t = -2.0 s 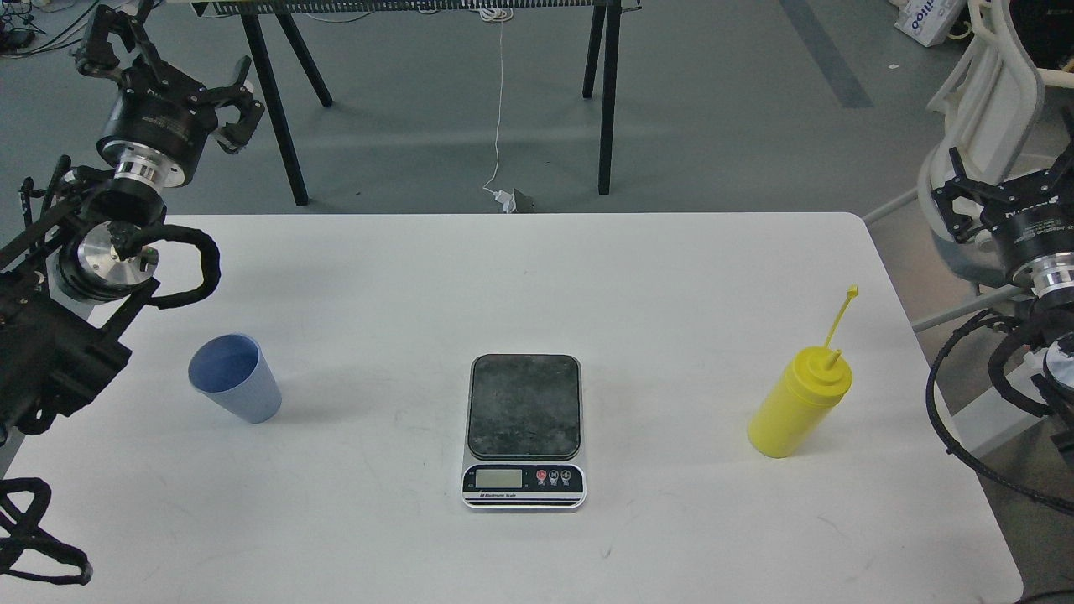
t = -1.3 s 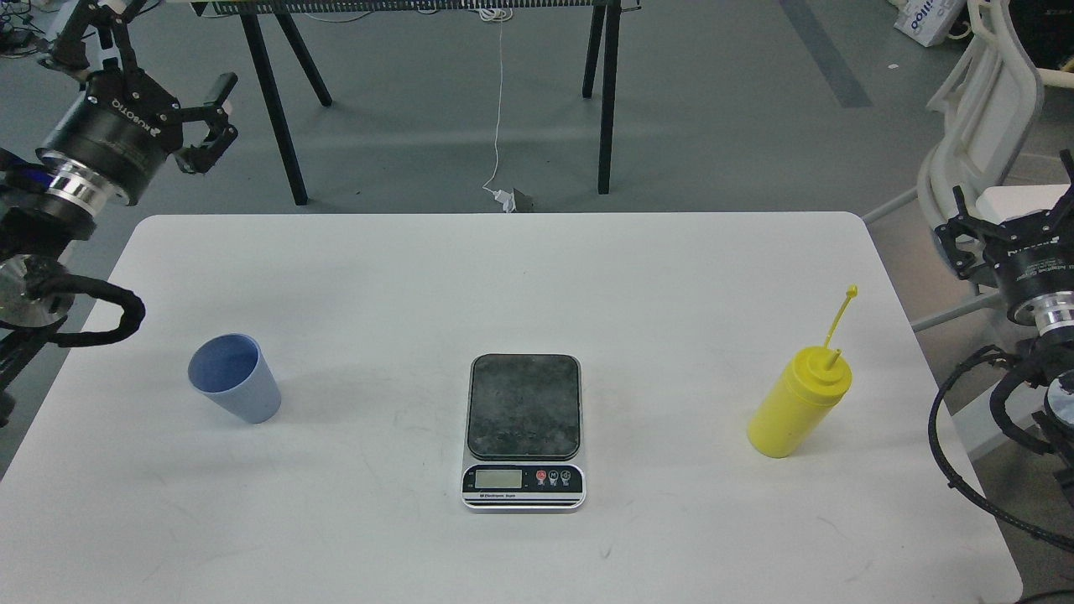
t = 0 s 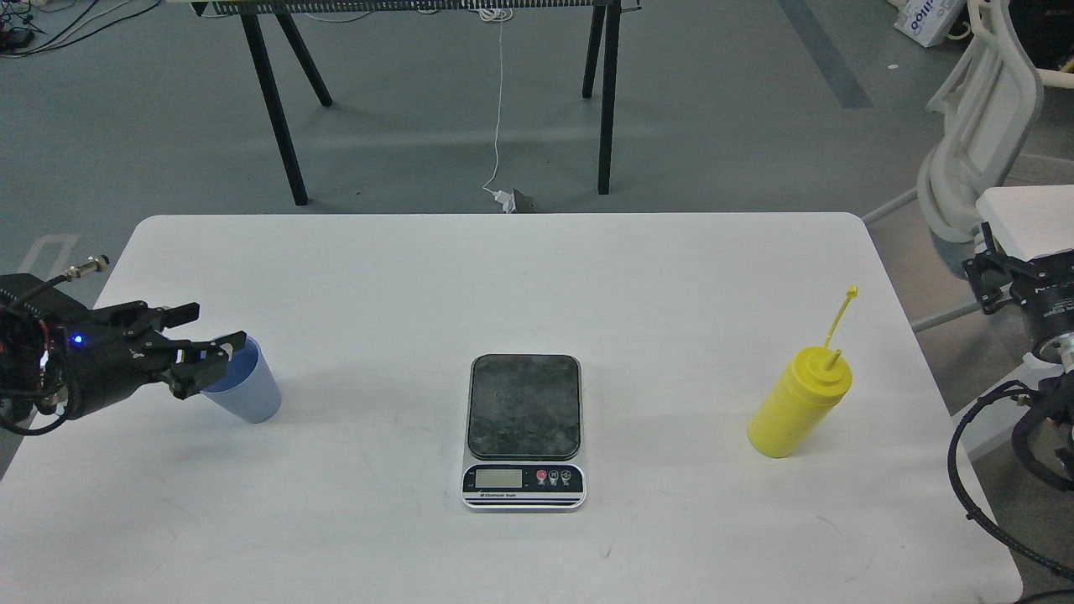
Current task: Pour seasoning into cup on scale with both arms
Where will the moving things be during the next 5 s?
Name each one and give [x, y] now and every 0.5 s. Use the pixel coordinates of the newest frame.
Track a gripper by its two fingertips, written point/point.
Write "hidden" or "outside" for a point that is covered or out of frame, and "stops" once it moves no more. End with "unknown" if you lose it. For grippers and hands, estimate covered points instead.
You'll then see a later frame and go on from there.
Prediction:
blue plastic cup: [235, 377] [263, 365] [291, 352] [412, 325] [526, 356] [535, 377] stops
robot's left gripper: [245, 343]/[213, 322] [234, 359]/[221, 351] [261, 343]/[260, 343] [469, 237]/[469, 237] [542, 328]/[541, 326] [535, 353]/[525, 338] [539, 337]/[497, 297] outside/[496, 73] outside outside/[327, 8] outside
robot's right gripper: outside/[997, 221] outside/[1006, 223] outside/[1010, 232] outside/[1041, 243] outside/[1057, 248] outside/[1056, 252] outside/[1065, 256] [1064, 335]/[968, 362] [950, 445]/[873, 470] [832, 421]/[762, 443] [819, 412]/[750, 430]

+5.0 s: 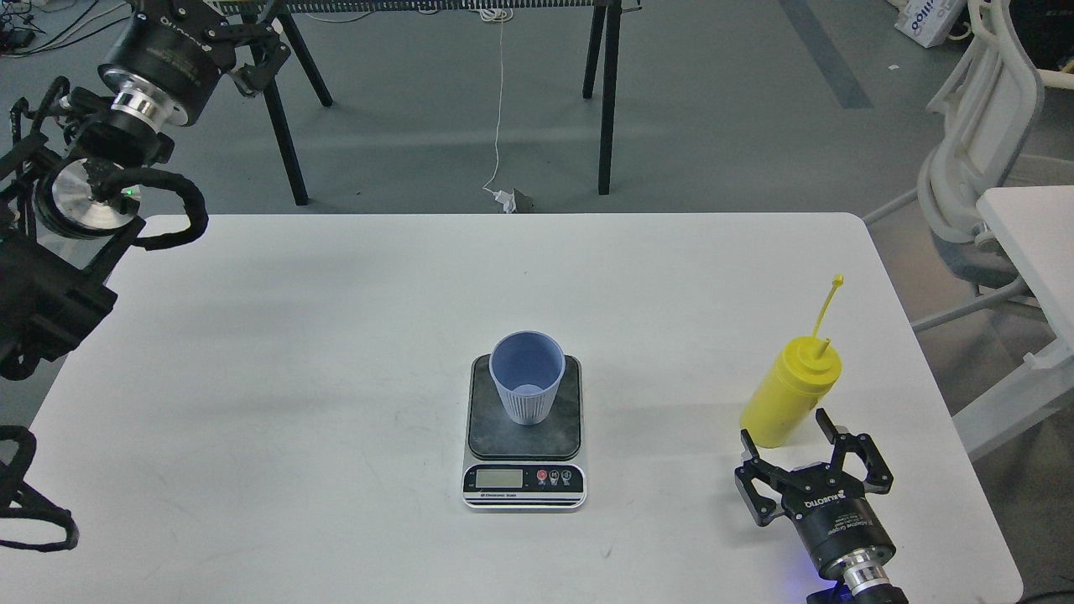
yellow squeeze bottle: [790, 391] [794, 379] [799, 369] [842, 227] [777, 123] [682, 91] [554, 176] [529, 220] [639, 150] [774, 94] [810, 192]
robot's left gripper: outside outside outside outside outside/[261, 44] outside/[258, 54] outside/[251, 53] stops
robot's right gripper: [819, 412]/[750, 430] [840, 385]/[771, 400] [817, 346]/[769, 358] [856, 209]/[812, 229] [766, 94]/[753, 131] [647, 89]/[663, 107] [512, 201]/[536, 197] [502, 246]/[524, 231] [527, 187]/[551, 183] [751, 70]/[747, 102] [823, 168]/[787, 195]

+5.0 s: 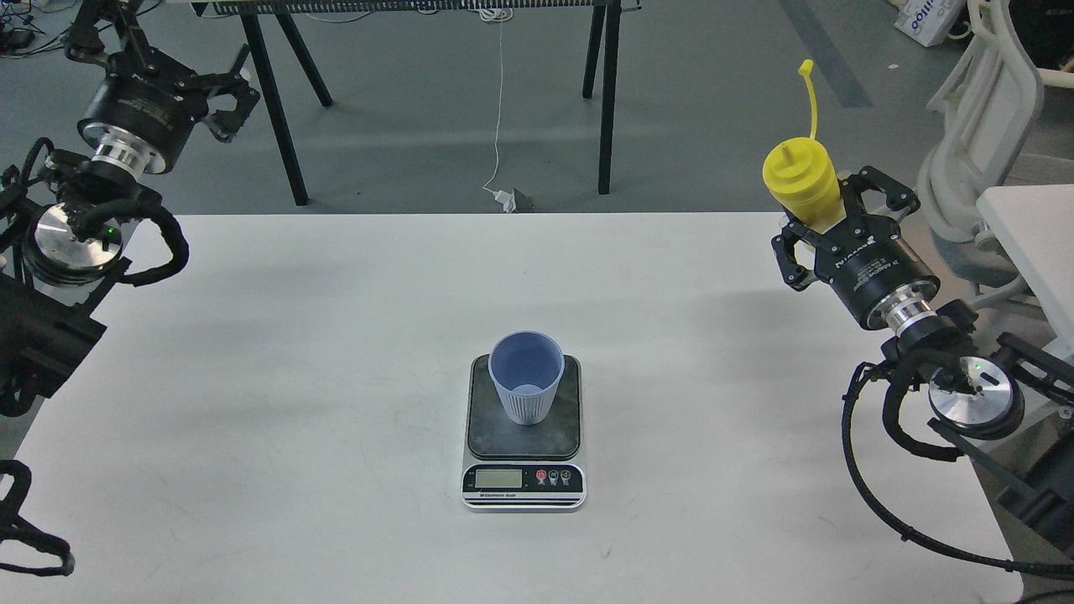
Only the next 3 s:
yellow squeeze bottle: [811, 195] [792, 340] [762, 362] [775, 371] [782, 386] stops
robot's right gripper: [823, 170]/[787, 196] [804, 321]/[767, 333] [777, 339]/[738, 350] [797, 347]/[746, 362] [815, 362]/[748, 384] [897, 414]/[824, 436] outside/[985, 215]

